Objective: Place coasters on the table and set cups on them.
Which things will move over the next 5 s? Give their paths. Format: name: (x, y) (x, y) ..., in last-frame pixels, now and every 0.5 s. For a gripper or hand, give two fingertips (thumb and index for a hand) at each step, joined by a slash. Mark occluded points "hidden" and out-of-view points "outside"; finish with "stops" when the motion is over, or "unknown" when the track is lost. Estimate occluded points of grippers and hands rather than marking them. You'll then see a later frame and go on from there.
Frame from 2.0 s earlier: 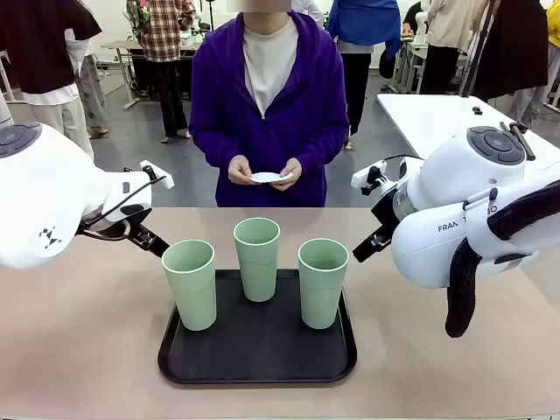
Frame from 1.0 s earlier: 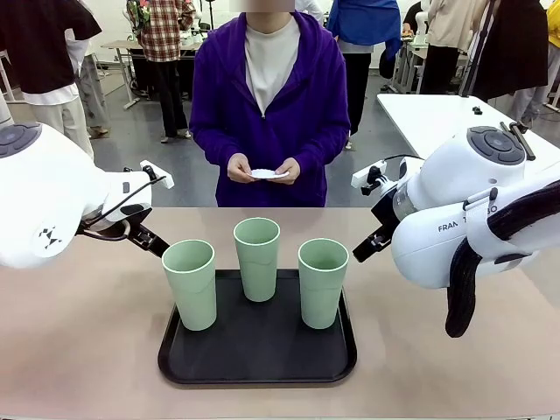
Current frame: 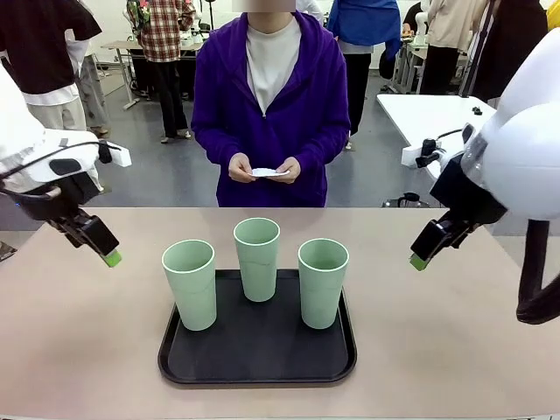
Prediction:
white coaster: (268, 172) (268, 173) (268, 173) (268, 173) (268, 173) (268, 173) (265, 172) (255, 167) hidden (261, 236) (261, 236)
hand on the left: (251, 171)/(257, 178) (251, 172)/(257, 179) (251, 172)/(257, 179) (251, 173)/(257, 180) (251, 173)/(257, 180) (251, 173)/(257, 180) (250, 172)/(255, 179) (246, 174)/(248, 180) (245, 209)/(244, 218) (246, 223)/(242, 233) (243, 184)/(240, 193)
robot's left gripper: (118, 263)/(88, 244) (111, 262)/(80, 243) (89, 221)/(78, 228) (48, 219)/(47, 252) (6, 205)/(11, 243) outside stops
robot's right gripper: (448, 244)/(414, 264) (454, 244)/(419, 263) (445, 258)/(428, 244) (467, 265)/(463, 233) (513, 266)/(514, 230) (537, 265)/(541, 227) (543, 265)/(549, 227) stops

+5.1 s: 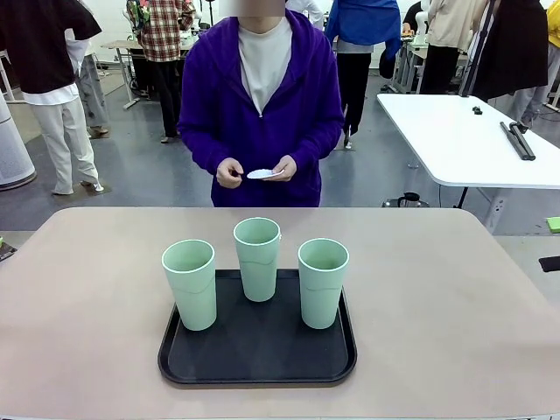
white coaster: (265, 174) (250, 178) (247, 178) (252, 178) (261, 175) stops
hand on the left: (242, 171)/(240, 179) (241, 178)/(241, 185) (236, 178)/(237, 185) (242, 177)/(242, 184) (251, 172)/(251, 180) stops
hand on the right: (273, 171)/(264, 179) (256, 174)/(248, 183) (254, 175)/(246, 185) (260, 176)/(251, 184) (271, 172)/(262, 181) (275, 171)/(267, 180) stops
robot's right gripper: (542, 265)/(547, 228) (542, 265)/(547, 228) (542, 265)/(547, 228) (542, 265)/(547, 228) (542, 265)/(547, 228) (504, 207)/(505, 189) (427, 208)/(428, 224) (418, 220)/(418, 244) (407, 212)/(415, 239) (402, 204)/(419, 231) (377, 253)/(391, 278)

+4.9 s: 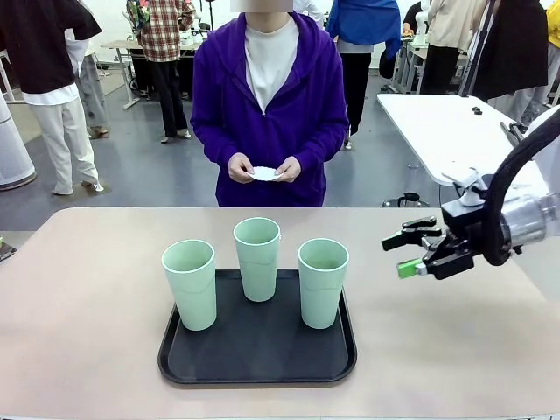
robot's right gripper: (383, 248)/(397, 272) (369, 255)/(380, 281) (367, 257)/(380, 284) (366, 252)/(374, 277) (357, 269)/(369, 294) (350, 276)/(362, 303) (344, 269)/(353, 295) (336, 276)/(345, 301) (332, 277)/(340, 302) (326, 283)/(335, 307) (318, 286)/(328, 312)

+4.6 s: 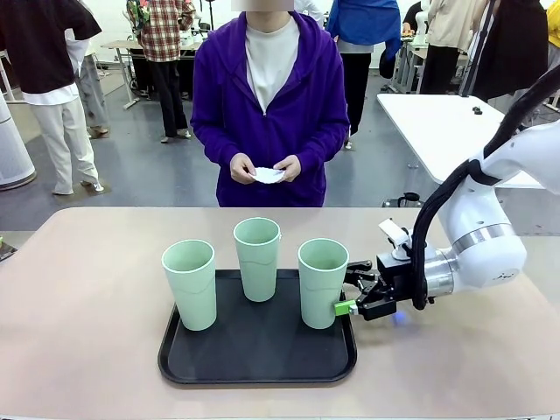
light green cup: (322, 283) (322, 283) (321, 282) (320, 269) (324, 222) (314, 174) (307, 159) (297, 152) (269, 139) stops
robot's right gripper: (324, 284)/(333, 309) (316, 287)/(326, 312) (307, 297)/(310, 305) (309, 284)/(318, 306) (313, 235)/(323, 254) (299, 184)/(306, 198) (299, 182)/(307, 196) (289, 168)/(294, 180) (265, 154)/(264, 164) (263, 151)/(259, 161) (264, 155)/(261, 165)

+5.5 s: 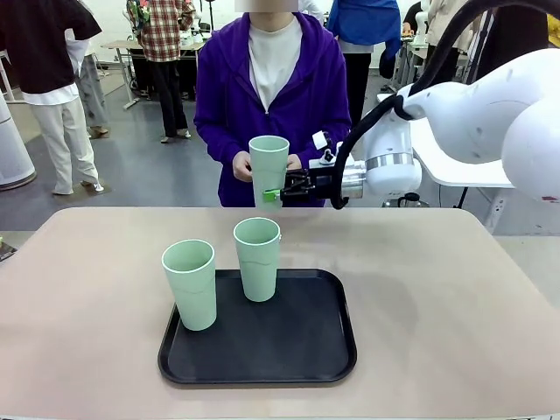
light green cup: (269, 173) (259, 193) (257, 195) (258, 196) (262, 199) (260, 205) stops
robot's right gripper: (266, 184)/(264, 196) (256, 202)/(253, 215) (256, 203)/(253, 215) (256, 203)/(253, 215) (261, 206)/(258, 219) (259, 213)/(256, 225) (258, 215)/(255, 227) (260, 213)/(257, 228) (260, 214)/(258, 228) (263, 217)/(260, 231) (271, 217)/(268, 231)

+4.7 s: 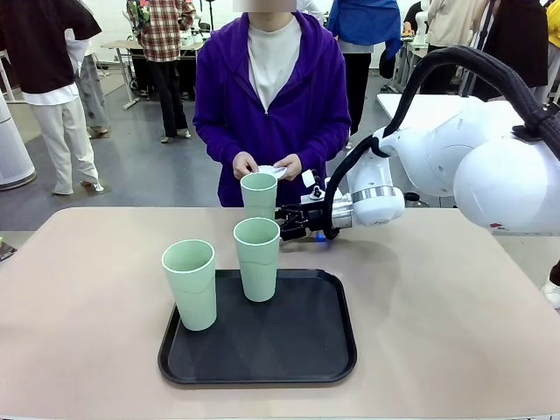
robot's right gripper: (265, 218)/(263, 233) (277, 213)/(274, 227) (311, 203)/(306, 218) (341, 205)/(330, 218) (363, 196)/(342, 212) (345, 180)/(324, 195) (346, 174)/(325, 190) (346, 175)/(325, 191) (352, 175)/(329, 190) (439, 208)/(404, 216) (477, 242)/(439, 247)

